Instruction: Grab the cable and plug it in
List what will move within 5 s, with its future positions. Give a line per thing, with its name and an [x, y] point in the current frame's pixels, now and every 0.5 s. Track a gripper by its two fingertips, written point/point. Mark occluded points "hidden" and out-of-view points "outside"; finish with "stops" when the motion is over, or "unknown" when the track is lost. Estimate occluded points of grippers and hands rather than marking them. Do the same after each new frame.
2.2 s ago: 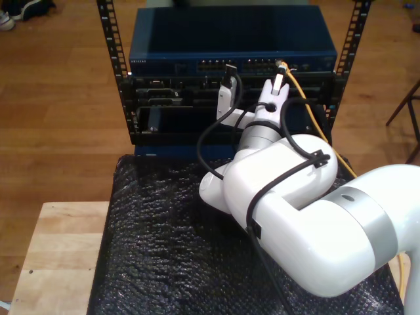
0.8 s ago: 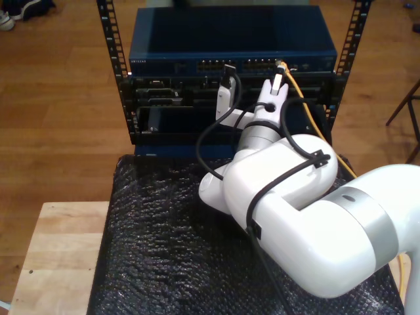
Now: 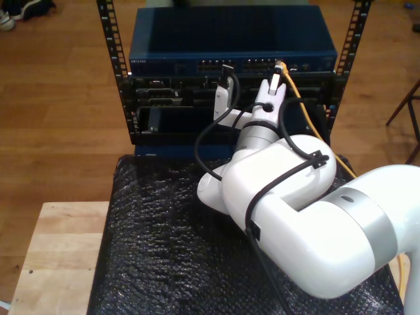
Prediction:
yellow ethernet cable: [341, 163] [350, 167] [358, 170] [363, 172] [359, 169] [356, 167] stops
robot's right gripper: [280, 75]/[280, 72] [283, 76]/[283, 75] [284, 79]/[286, 69] [296, 90]/[298, 75] [311, 91]/[316, 72] [348, 104]/[356, 71] outside outside outside outside outside

